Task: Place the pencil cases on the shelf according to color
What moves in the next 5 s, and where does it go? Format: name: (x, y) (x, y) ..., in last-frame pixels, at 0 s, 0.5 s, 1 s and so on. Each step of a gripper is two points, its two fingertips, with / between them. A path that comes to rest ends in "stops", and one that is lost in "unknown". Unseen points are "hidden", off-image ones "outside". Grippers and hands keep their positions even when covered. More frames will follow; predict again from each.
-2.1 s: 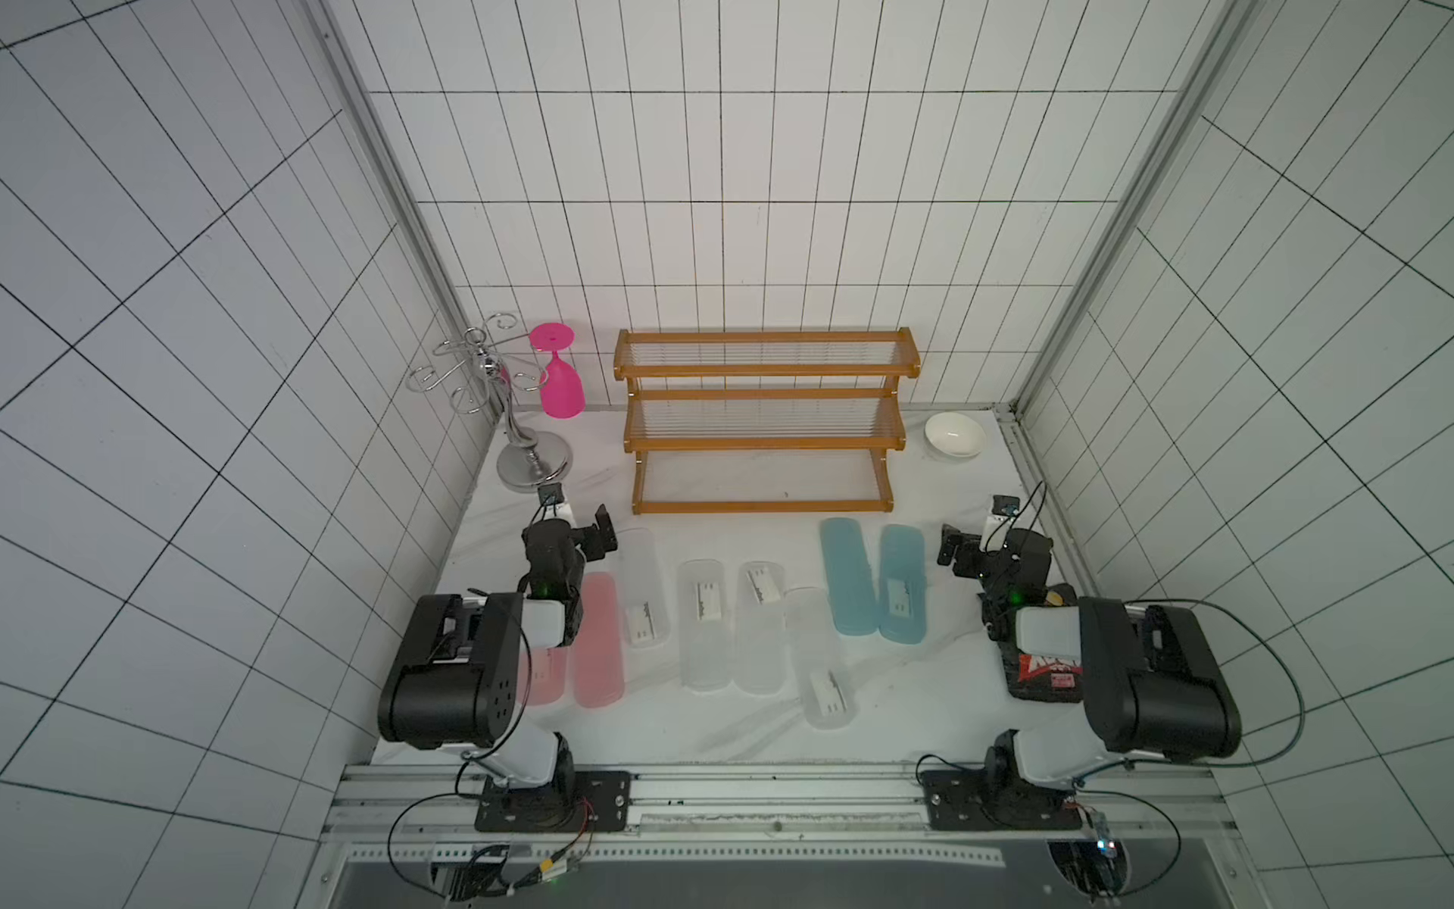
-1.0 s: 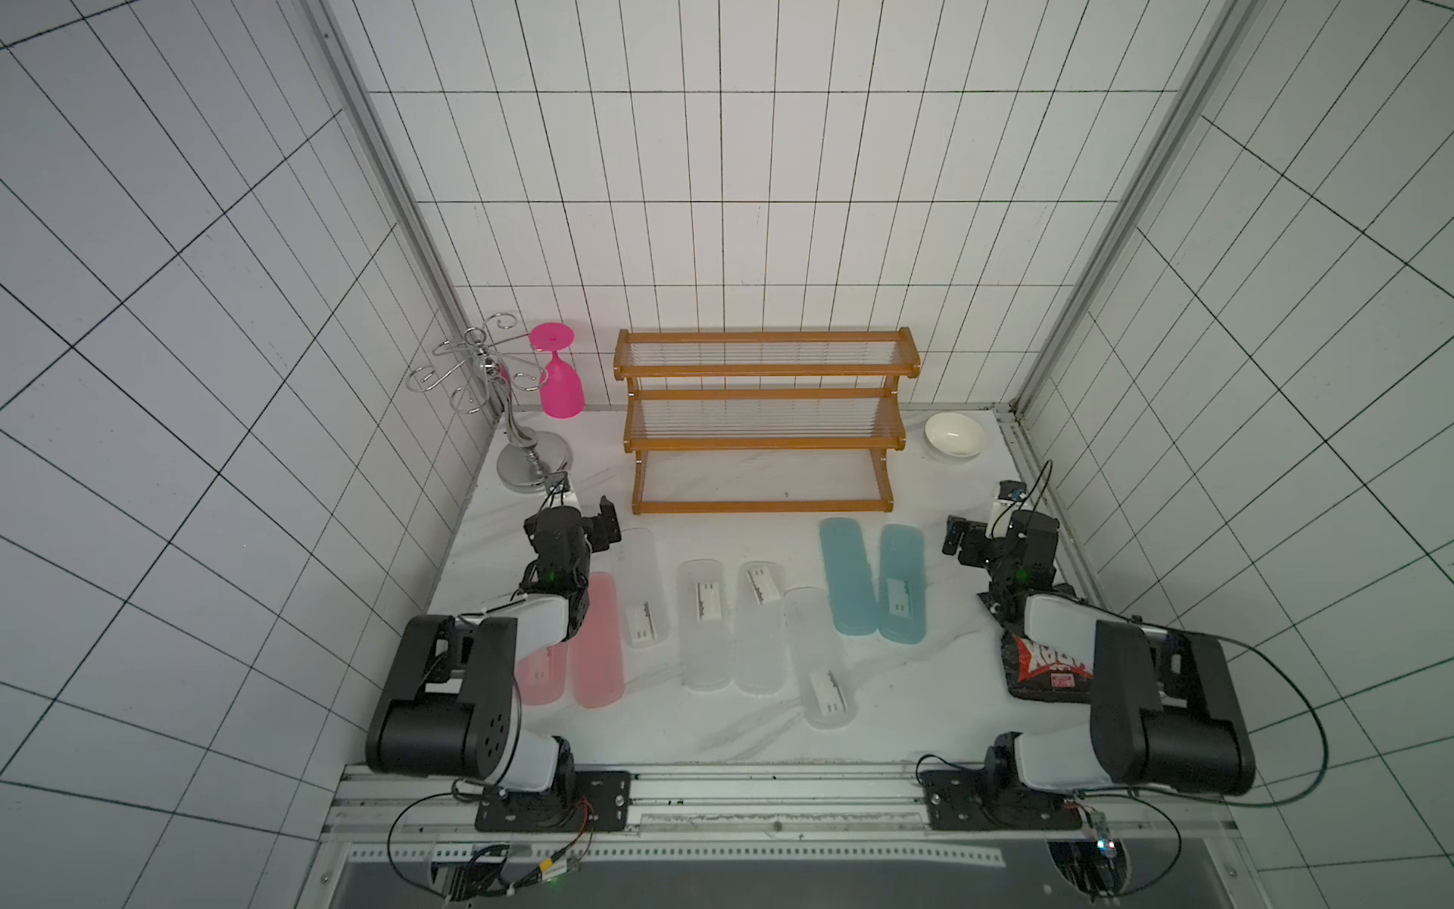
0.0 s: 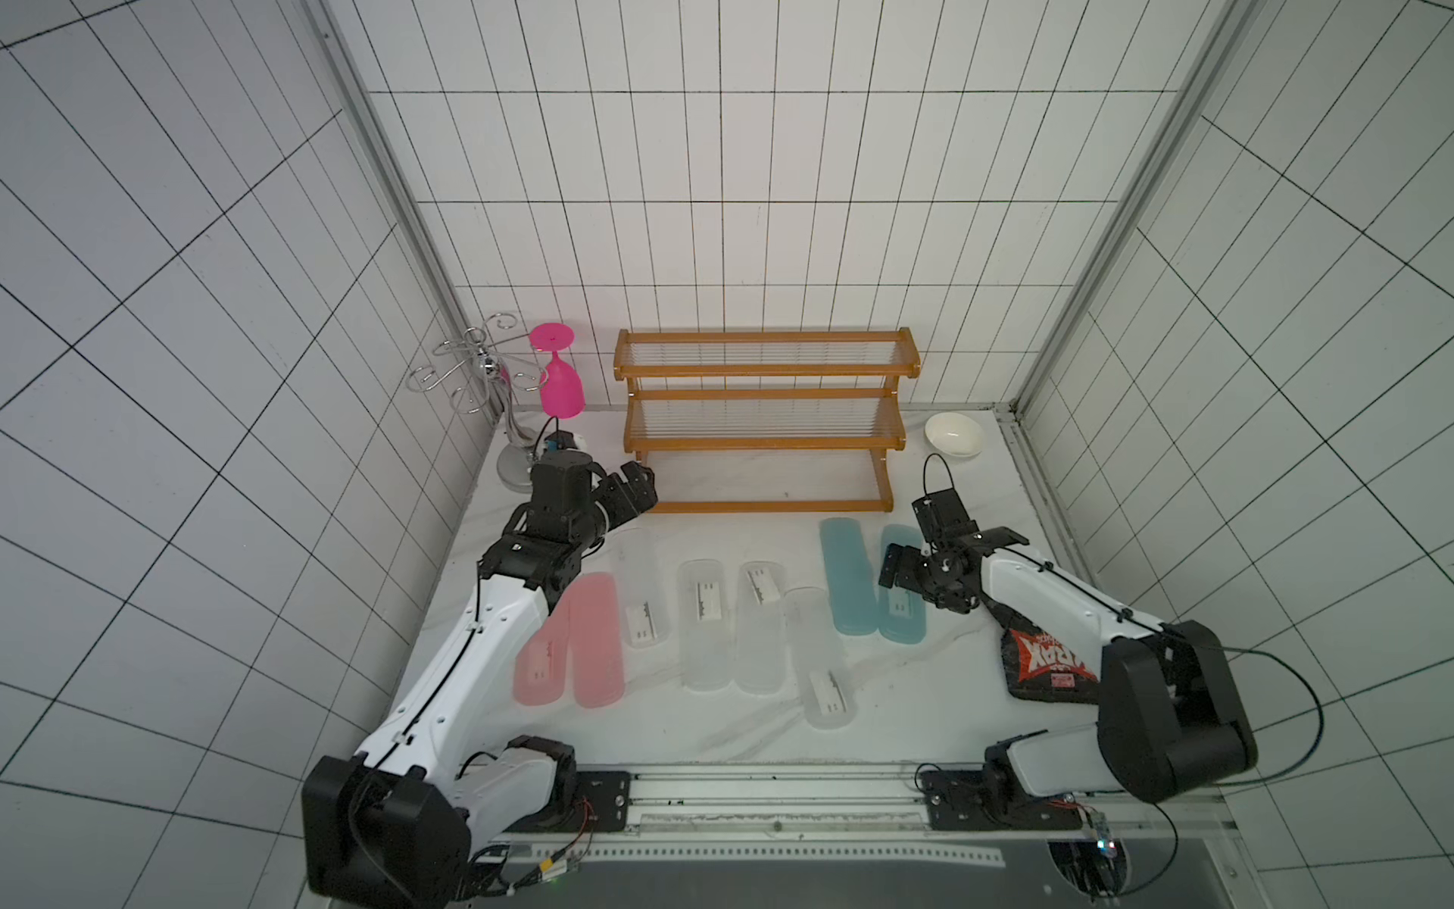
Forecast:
blue pencil case with label: (902, 582) (902, 582) (911, 584) (913, 584) (913, 584) (914, 584) (915, 573) (883, 494) (879, 377) (883, 320) (876, 331)
robot's left gripper: (603, 500)/(650, 473) (612, 498)/(660, 473) (622, 495)/(670, 471) (625, 497)/(673, 474) (624, 498)/(673, 476) (626, 494)/(673, 470) (612, 481)/(661, 456) (624, 430)/(672, 406) (649, 414)/(695, 392) (658, 433)/(704, 414) (656, 440)/(702, 421)
robot's right gripper: (883, 577)/(935, 595) (880, 589)/(933, 607) (888, 602)/(945, 618) (891, 606)/(948, 622) (890, 618)/(944, 631) (893, 624)/(940, 634) (895, 622)/(942, 628) (872, 555)/(920, 551) (872, 426)/(922, 421) (870, 378)/(915, 376) (867, 384)/(912, 384)

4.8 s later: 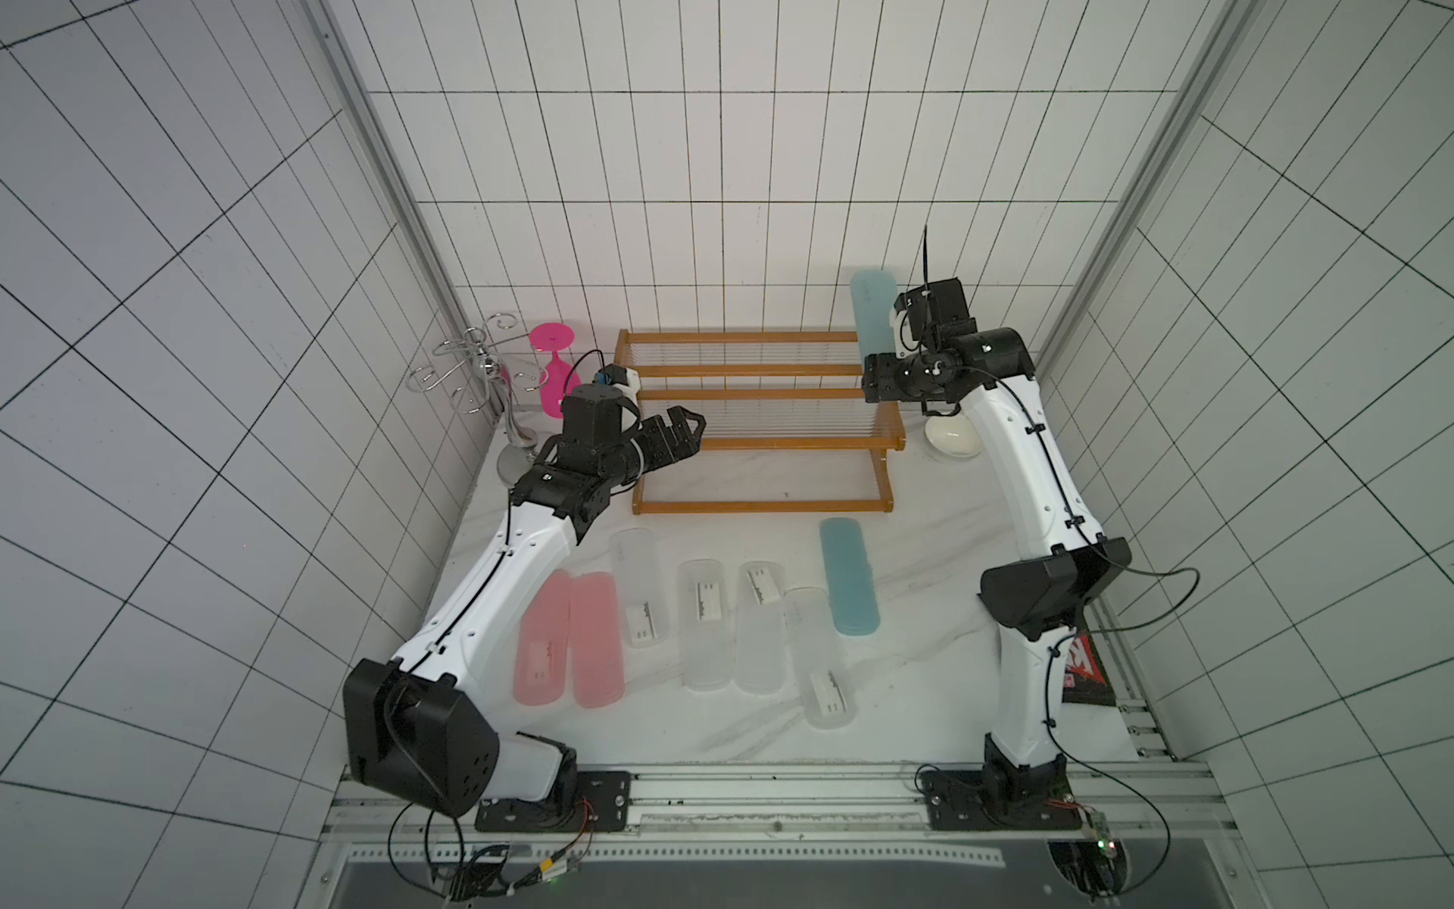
robot's left gripper: (657, 439)/(703, 421) (656, 441)/(701, 422) (644, 440)/(689, 419) (652, 481)/(701, 465) (639, 522)/(689, 504) (642, 520)/(690, 499) (646, 522)/(694, 501) (646, 522)/(695, 502) (641, 520)/(690, 500) (629, 517)/(681, 498) (622, 514)/(673, 494)
robot's right gripper: (868, 382)/(913, 381) (865, 381)/(916, 382) (895, 350)/(952, 354) (919, 467)/(973, 474) (858, 594)/(905, 600) (832, 602)/(877, 608) (842, 602)/(889, 603) (850, 608)/(905, 610) (848, 621)/(902, 622) (846, 616)/(894, 615) (858, 614)/(904, 613)

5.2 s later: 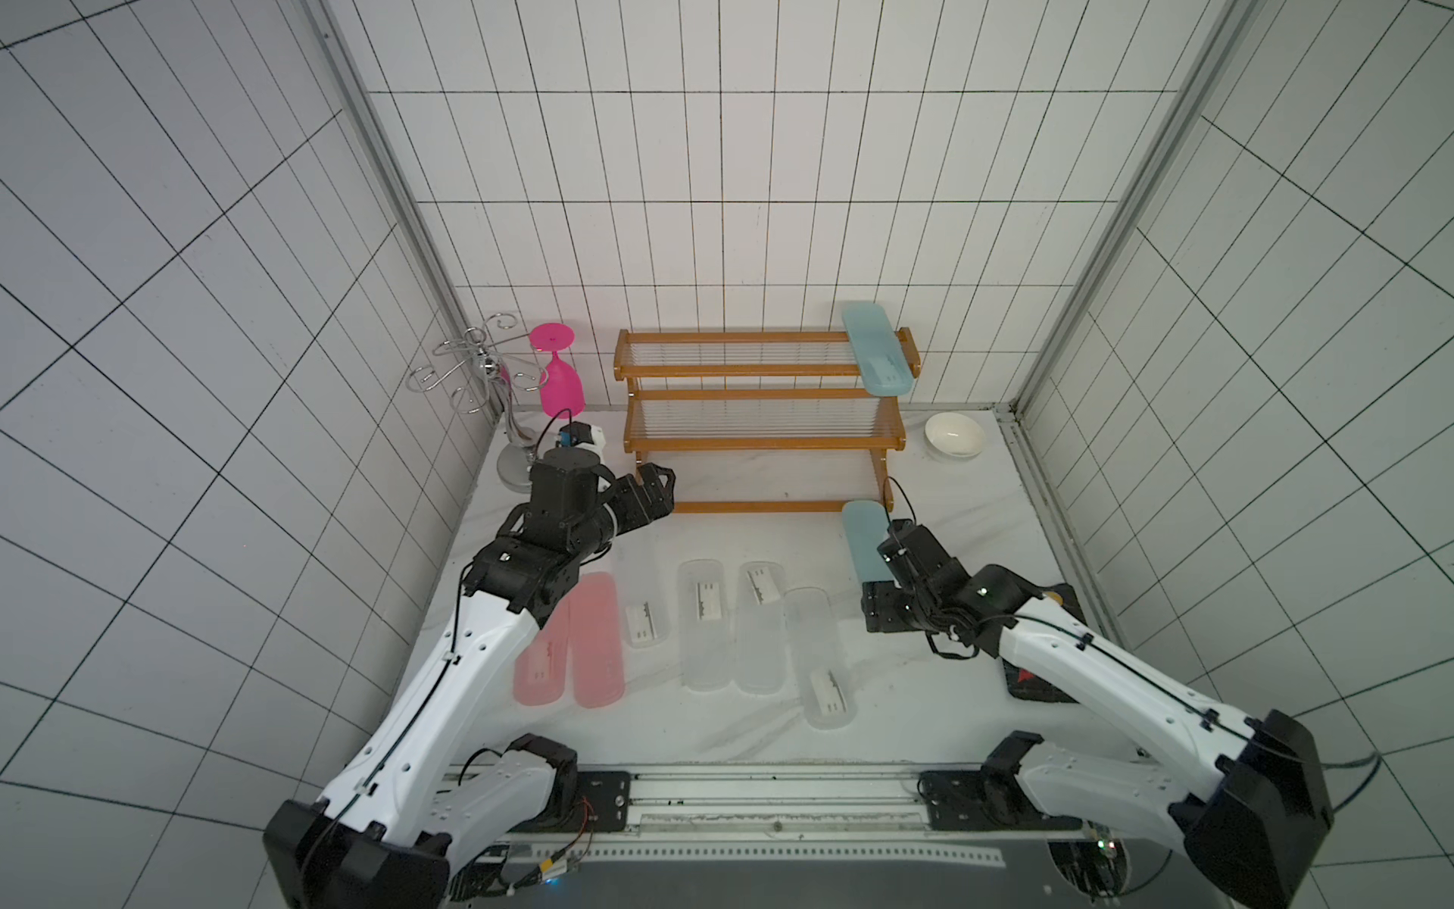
plain blue pencil case: (872, 559) (845, 452) (800, 377) (791, 355) (799, 330) (792, 347) stops
robot's left gripper: (620, 494)/(671, 473) (614, 448)/(665, 425) (623, 440)/(673, 418) (632, 448)/(680, 427) (639, 452)/(685, 431) (640, 447)/(685, 425) (636, 446)/(681, 424) (645, 488)/(692, 468) (645, 536)/(694, 514) (621, 563)/(672, 536) (603, 562)/(656, 534)
robot's right gripper: (863, 604)/(910, 601) (832, 507)/(879, 502) (792, 426)/(838, 422) (782, 398)/(826, 396) (789, 375)/(833, 376) (779, 373)/(827, 377) (782, 358)/(833, 364) (845, 421)/(898, 421) (842, 609)/(893, 607) (800, 654)/(852, 647) (809, 663)/(862, 652)

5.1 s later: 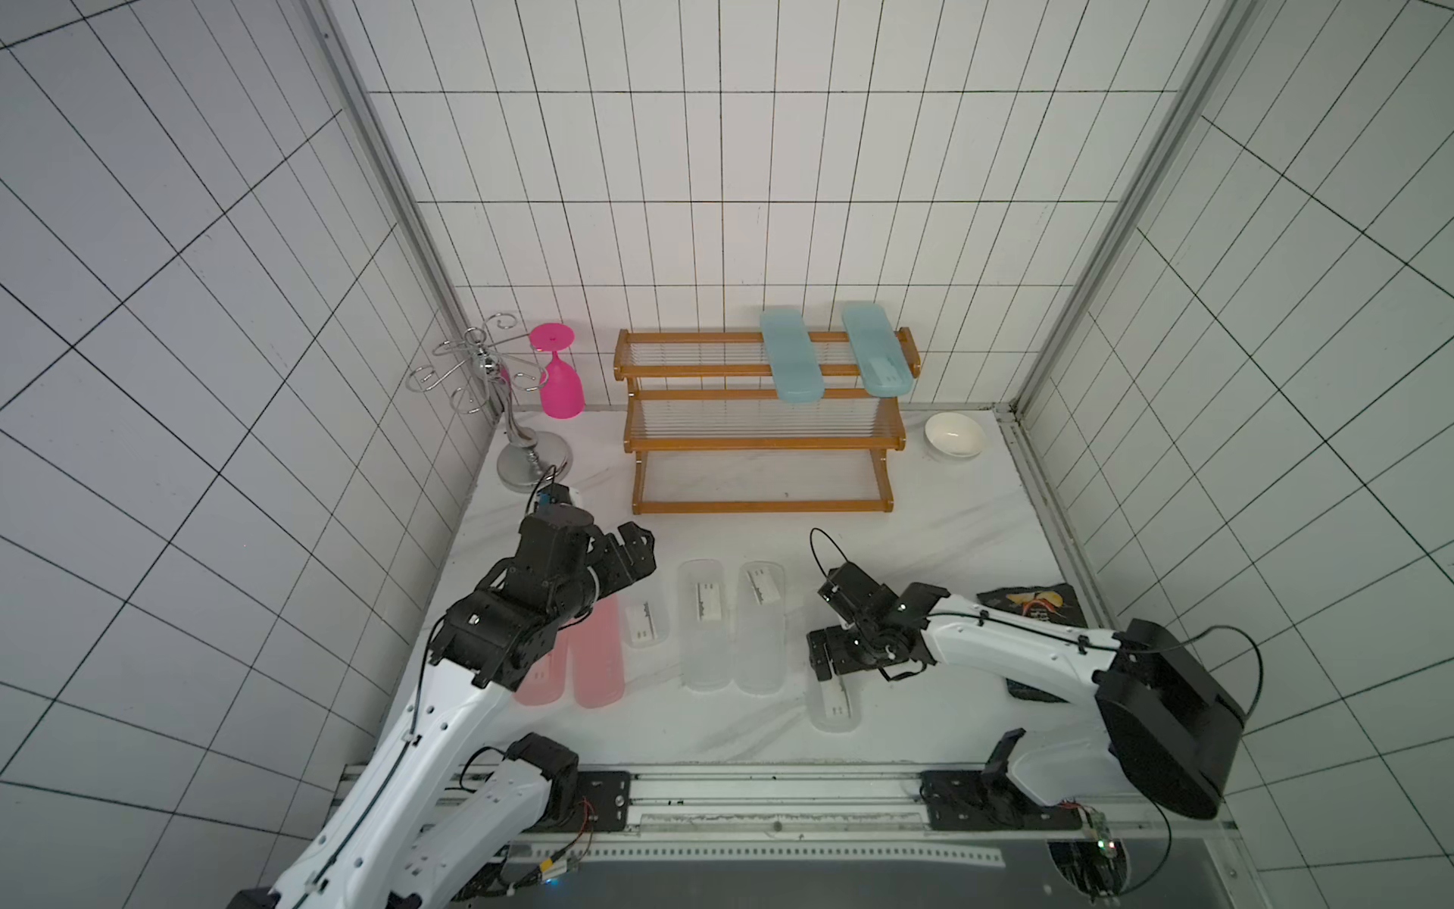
clear pencil case: (829, 659) (836, 661) (836, 661) (836, 661) (836, 661) (836, 661) (836, 661) (836, 661) (847, 659) (863, 657) (863, 657)
robot's left gripper: (597, 564)/(651, 538) (600, 576)/(654, 556) (609, 571)/(660, 551) (617, 583)/(667, 558) (617, 577)/(666, 549) (615, 584)/(666, 557) (608, 590)/(659, 564) (619, 611)/(669, 584) (617, 628)/(666, 601) (639, 633)/(688, 608) (626, 617)/(675, 591)
robot's right gripper: (814, 662)/(867, 651) (803, 617)/(860, 613) (804, 634)/(861, 632) (819, 637)/(875, 639) (810, 637)/(864, 635) (811, 623)/(860, 618) (815, 597)/(869, 586) (825, 651)/(884, 649) (821, 684)/(880, 676) (848, 652)/(908, 647) (843, 703)/(904, 702)

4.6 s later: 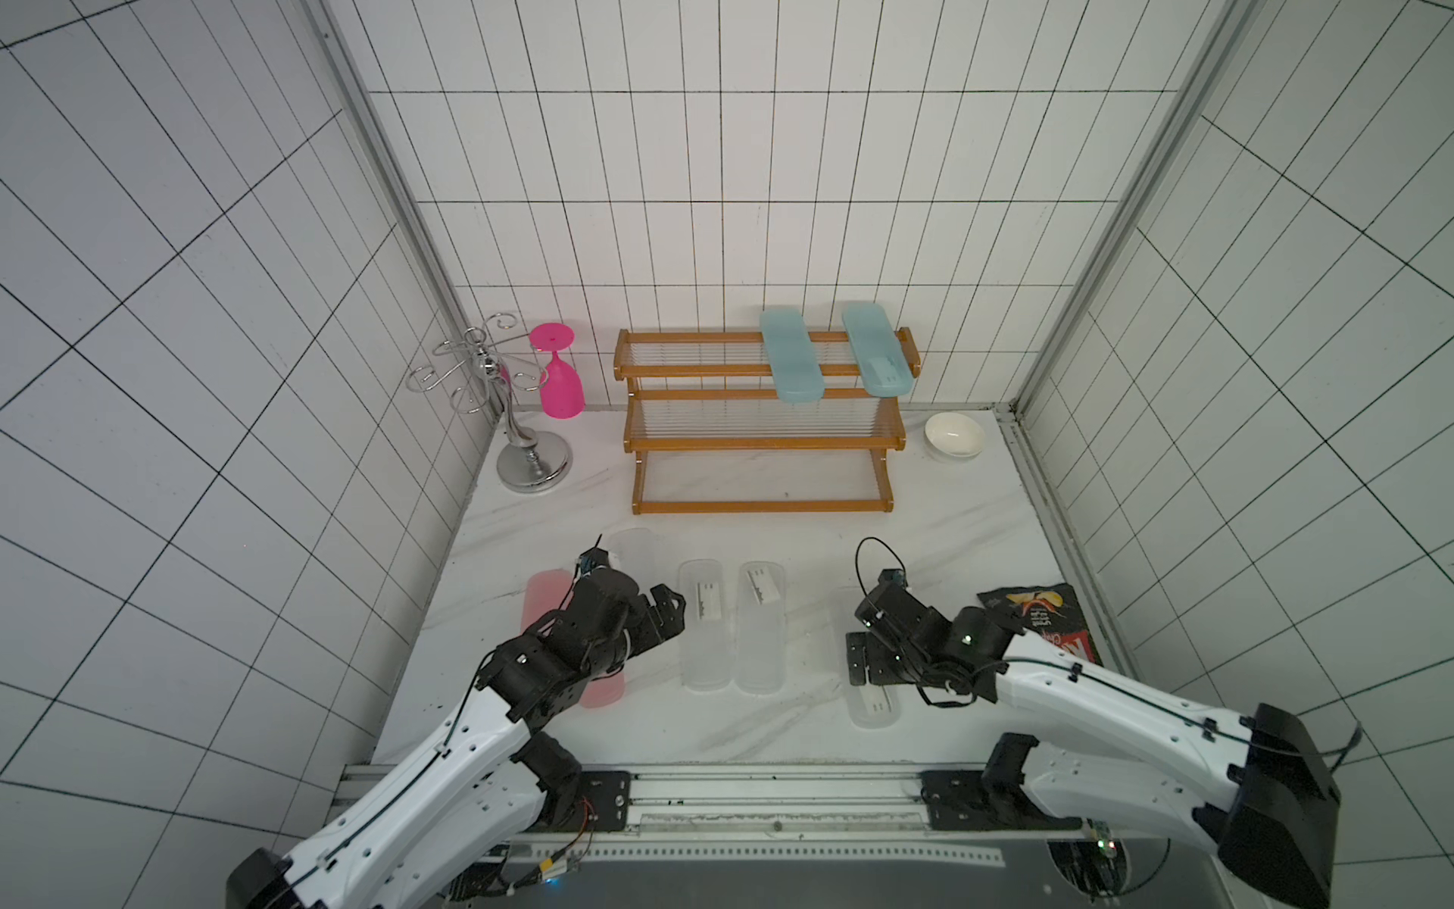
clear pencil case: (863, 657) (863, 657) (863, 657) (866, 642) (864, 586) (849, 500) (845, 450) (836, 439) (827, 425) stops
robot's left gripper: (634, 627)/(683, 601) (626, 617)/(675, 591) (626, 612)/(675, 586) (613, 611)/(664, 584) (613, 597)/(664, 570) (632, 570)/(683, 546) (638, 559)/(688, 534) (642, 553)/(691, 529) (650, 551)/(698, 528) (651, 556)/(699, 534) (637, 566)/(687, 545)
robot's right gripper: (848, 660)/(909, 658) (844, 710)/(906, 707) (842, 712)/(899, 710) (859, 703)/(908, 700) (855, 634)/(904, 632) (834, 542)/(881, 538) (833, 496)/(878, 494) (823, 475)/(867, 475) (811, 456)/(856, 457) (812, 454)/(868, 458) (820, 479)/(879, 483)

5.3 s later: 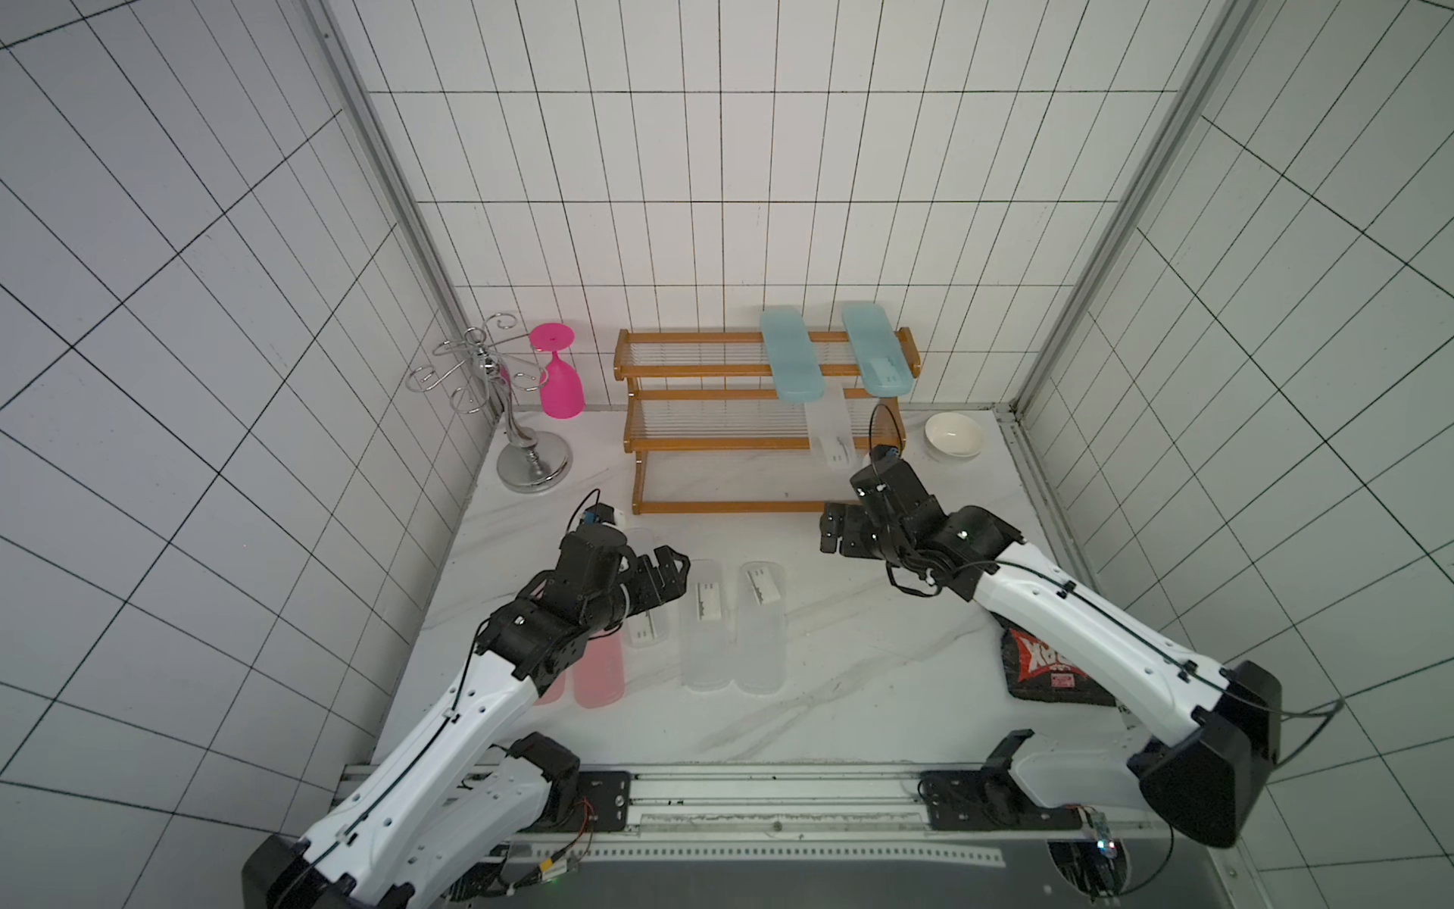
clear pencil case: (759, 625) (759, 625) (759, 625) (765, 625) (797, 627) stops
robot's left gripper: (638, 582)/(688, 562) (637, 625)/(687, 599) (625, 633)/(672, 601) (620, 622)/(667, 590) (633, 618)/(681, 587) (633, 615)/(680, 584) (626, 621)/(673, 591) stops
robot's right gripper: (823, 522)/(882, 527) (802, 633)/(858, 635) (756, 650)/(811, 647) (738, 651)/(793, 644) (796, 651)/(854, 647) (791, 625)/(845, 626) (759, 609)/(812, 604) (779, 602)/(835, 600) (772, 670)/(830, 664) (772, 679)/(829, 672) (783, 677)/(828, 671)

